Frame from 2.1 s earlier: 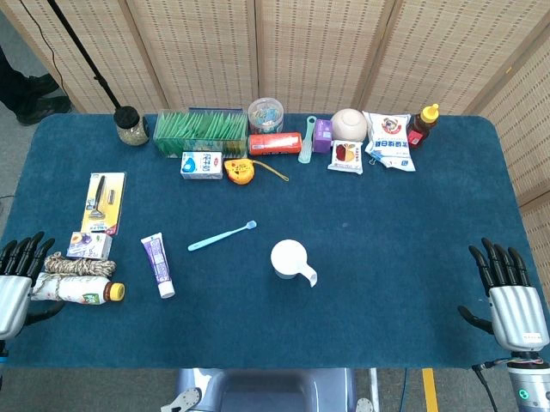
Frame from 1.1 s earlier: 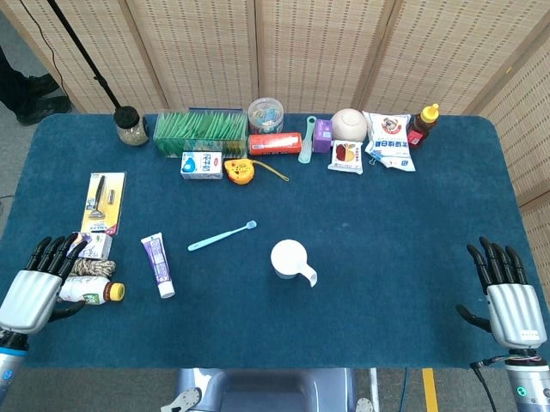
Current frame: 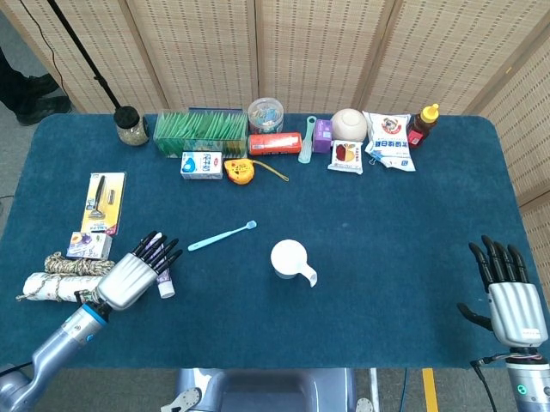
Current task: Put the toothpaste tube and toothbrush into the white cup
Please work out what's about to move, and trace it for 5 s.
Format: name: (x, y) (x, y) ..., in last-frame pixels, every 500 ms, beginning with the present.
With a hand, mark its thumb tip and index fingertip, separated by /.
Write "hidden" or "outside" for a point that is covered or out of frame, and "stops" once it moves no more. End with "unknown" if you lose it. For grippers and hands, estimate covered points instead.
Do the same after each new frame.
purple and white toothpaste tube: (158, 265) (158, 265) (158, 265) (161, 259) (174, 248) (204, 254) (244, 255) (269, 258) (281, 259) stops
left robot hand: (156, 284)/(182, 251) (163, 284)/(194, 257) (162, 283)/(180, 273) (163, 279)/(179, 266) (167, 275)/(180, 256) (197, 281)/(206, 257) (238, 272)/(239, 251) (265, 273)/(267, 252) (281, 273)/(282, 252) (282, 269)/(283, 250) (280, 268)/(296, 222)
right robot hand: (457, 304)/(470, 244) (458, 304)/(471, 243) (457, 304)/(470, 244) (456, 305)/(467, 244) (456, 305)/(467, 244) (455, 306)/(465, 245) (452, 306)/(461, 245) stops

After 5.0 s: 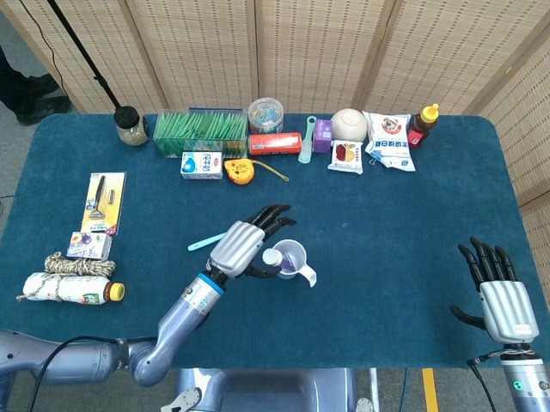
left robot hand: (280, 268)/(296, 222) (228, 233)/(238, 189) (197, 246)/(209, 201) (197, 256)/(210, 214) (204, 257)/(214, 222) (207, 255)/(215, 221) (201, 249)/(208, 214) (203, 247)/(211, 212) (211, 247)/(220, 217) (217, 246)/(224, 222) (221, 243)/(227, 227)

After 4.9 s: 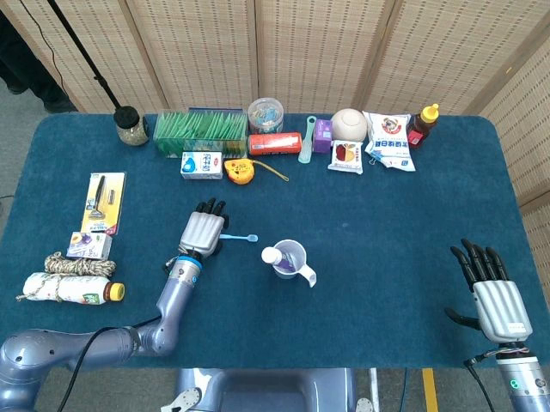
light blue toothbrush: (222, 236) (222, 236) (222, 235) (224, 222) (234, 216) (262, 234) (295, 251) (318, 260) (320, 260) (322, 260) (325, 258)
left robot hand: (221, 244)/(227, 226) (220, 241)/(225, 230) (218, 238)/(223, 228) (219, 226)/(222, 217) (232, 221)/(233, 212) (261, 238)/(262, 228) (293, 256)/(294, 246) (315, 265)/(317, 255) (319, 266)/(321, 256) (321, 265)/(323, 255) (324, 263)/(326, 253)

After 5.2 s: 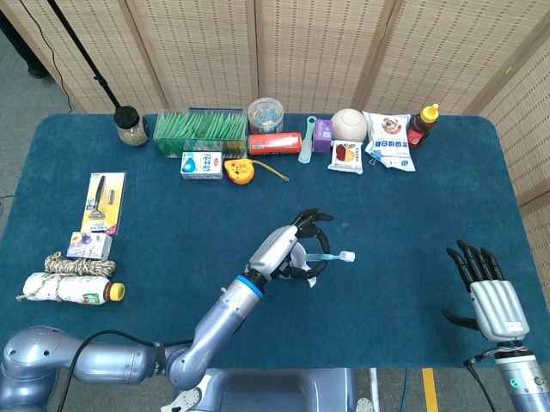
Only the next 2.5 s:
light blue toothbrush: (326, 257) (321, 255) (302, 263) (292, 270) stops
left robot hand: (326, 262)/(327, 252) (321, 260)/(323, 250) (319, 259)/(326, 236) (306, 248)/(313, 199) (212, 237)/(219, 185) (104, 276)/(102, 225)
right robot hand: (443, 311)/(447, 249) (443, 310)/(448, 249) (443, 310)/(449, 249) (443, 310)/(449, 248) (445, 308)/(451, 246) (452, 307)/(463, 243)

